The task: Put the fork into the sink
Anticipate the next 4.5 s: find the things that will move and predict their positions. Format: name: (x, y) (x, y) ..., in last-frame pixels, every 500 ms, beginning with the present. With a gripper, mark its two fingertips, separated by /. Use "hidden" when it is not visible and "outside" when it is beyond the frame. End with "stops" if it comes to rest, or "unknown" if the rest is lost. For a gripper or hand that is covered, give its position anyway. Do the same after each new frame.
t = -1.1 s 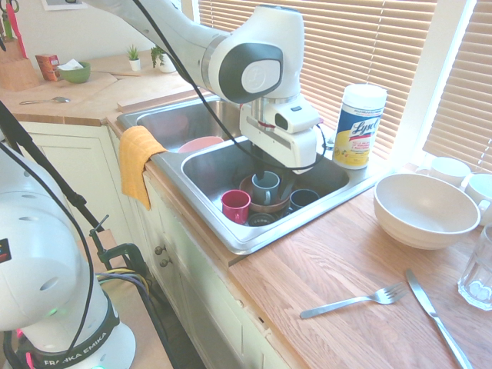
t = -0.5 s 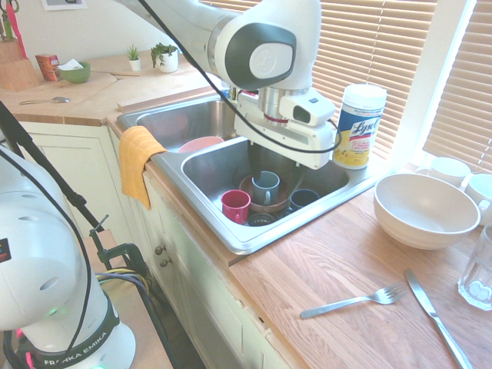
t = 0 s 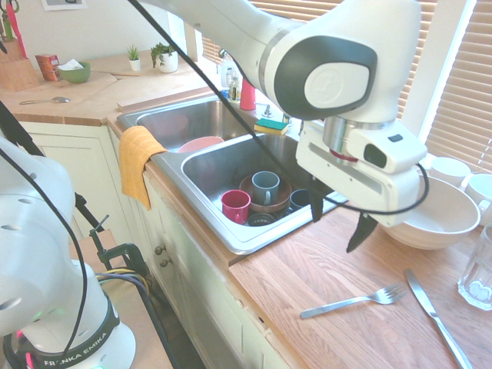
silver fork: (355, 301) (355, 301) (355, 301) (355, 300) (355, 299) (341, 251) (303, 173) (278, 163) (274, 185) (274, 199)
gripper: (351, 245)/(318, 218) (367, 301)/(342, 261) (370, 313)/(346, 274) (366, 307)/(350, 281) (362, 302)/(354, 289) (361, 274)/(361, 274) (301, 153)/(301, 153) (283, 164)/(283, 164) (279, 185)/(279, 185) (279, 200)/(279, 200)

